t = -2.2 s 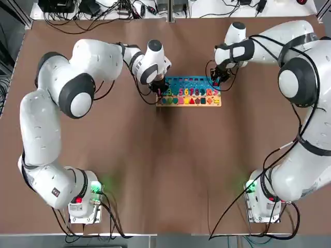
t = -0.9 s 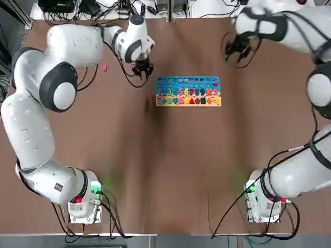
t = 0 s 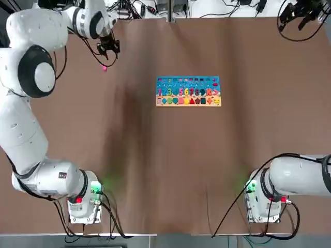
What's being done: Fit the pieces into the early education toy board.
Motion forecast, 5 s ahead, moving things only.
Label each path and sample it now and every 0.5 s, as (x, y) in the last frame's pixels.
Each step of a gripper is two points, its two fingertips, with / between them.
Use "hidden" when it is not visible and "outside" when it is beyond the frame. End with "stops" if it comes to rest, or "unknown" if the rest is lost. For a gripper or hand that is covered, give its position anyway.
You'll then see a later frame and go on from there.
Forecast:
pink rectangular block: (105, 68) (105, 68) (105, 68) (105, 68) (105, 68) (105, 68) (105, 68) (104, 67) (106, 66) (121, 69) (142, 80)
left gripper: (108, 59)/(116, 58) (98, 60)/(107, 58) (100, 65)/(108, 62) (101, 70)/(110, 68) (101, 70)/(109, 69) (102, 71)/(109, 69) (102, 70)/(108, 69) (102, 70)/(107, 69) (105, 68)/(109, 67) (119, 71)/(124, 70) (140, 82)/(144, 81)
right gripper: (280, 30)/(299, 29) (285, 28)/(304, 27) (287, 24)/(307, 23) (289, 20)/(309, 19) (287, 21)/(308, 21) stops

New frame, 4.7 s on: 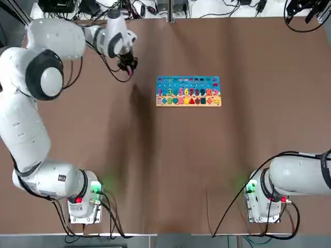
pink rectangular block: (130, 71) (149, 85) (158, 94) (159, 97) (159, 98) stops
left gripper: (128, 73)/(132, 73) (147, 87)/(152, 87) (155, 96)/(160, 96) (157, 99)/(161, 99) (157, 100)/(161, 100) stops

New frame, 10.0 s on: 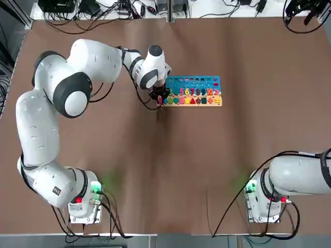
left gripper: (158, 102)/(162, 102) (158, 102)/(162, 102) (158, 102)/(162, 102) (158, 102)/(162, 102) (157, 102)/(162, 102) (157, 102)/(163, 102) (157, 98)/(164, 98) (156, 92)/(164, 92) (156, 89)/(164, 89) outside outside

